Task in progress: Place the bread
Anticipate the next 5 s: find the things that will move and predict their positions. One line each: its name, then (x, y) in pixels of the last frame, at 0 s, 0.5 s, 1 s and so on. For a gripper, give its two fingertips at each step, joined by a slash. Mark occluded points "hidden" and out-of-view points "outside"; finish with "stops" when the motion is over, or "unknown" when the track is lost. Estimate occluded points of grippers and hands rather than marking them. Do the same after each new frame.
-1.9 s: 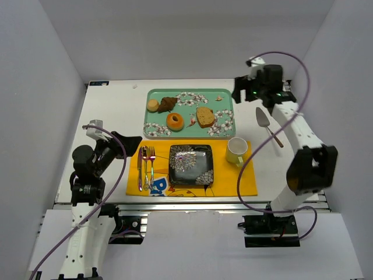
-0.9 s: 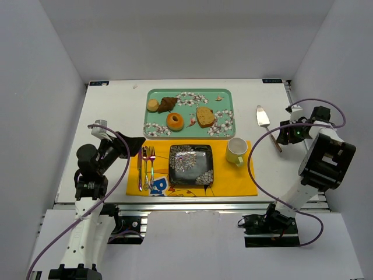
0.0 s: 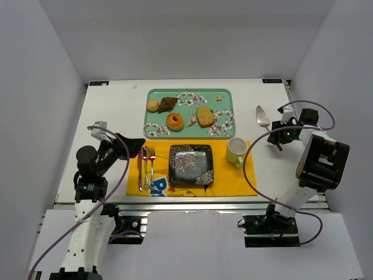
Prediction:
metal cake server with wooden handle: (267, 124) (267, 123) (266, 123) (266, 123) (263, 119) (242, 96) (205, 103) (200, 118) (204, 125) (204, 129) (201, 129)
robot's right gripper: (268, 140)/(275, 139) (268, 142)/(274, 141) (269, 140)/(275, 139) (270, 139)/(274, 139) (272, 139)/(274, 138) (258, 112)/(260, 111) (222, 113)/(223, 111) (217, 120)/(218, 118) (223, 127)/(224, 125) (222, 132)/(223, 130) (219, 135)/(220, 133)

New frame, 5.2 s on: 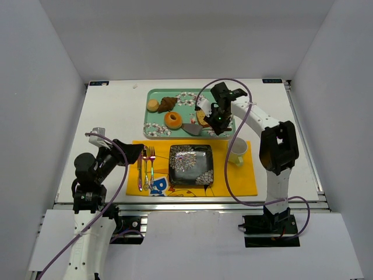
metal cake server with wooden handle: (200, 129) (195, 125) (188, 125) (183, 124) (179, 124) (175, 125) (174, 123) (174, 121) (178, 124) (190, 140) (206, 154)
orange bagel: (173, 120) (167, 118) (164, 118) (162, 118) (159, 119) (155, 119) (154, 118) (155, 115) (157, 118) (169, 135) (183, 152)
robot's right gripper: (217, 134)/(218, 132) (210, 130)/(211, 128) (203, 130)/(204, 129) (197, 129)/(198, 127) (193, 128)/(194, 127) (190, 129)/(190, 128) (187, 131)/(187, 130) (190, 128)/(191, 127) (195, 129)/(196, 127) (211, 146)/(212, 144) (224, 158)/(224, 156)

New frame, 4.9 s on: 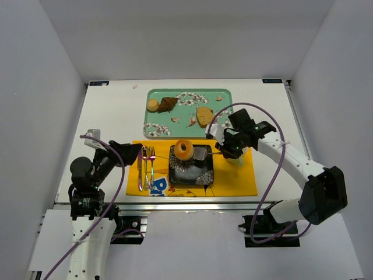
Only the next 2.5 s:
metal cake server with wooden handle: (205, 153) (207, 158) (210, 138) (277, 104) (271, 121) (269, 128)
orange bagel: (184, 150) (182, 160) stops
robot's right gripper: (224, 157)/(225, 154) (227, 158)/(227, 156) (233, 142)/(234, 140) (282, 124)/(284, 124) (272, 140)/(278, 140) (278, 121)/(295, 119)

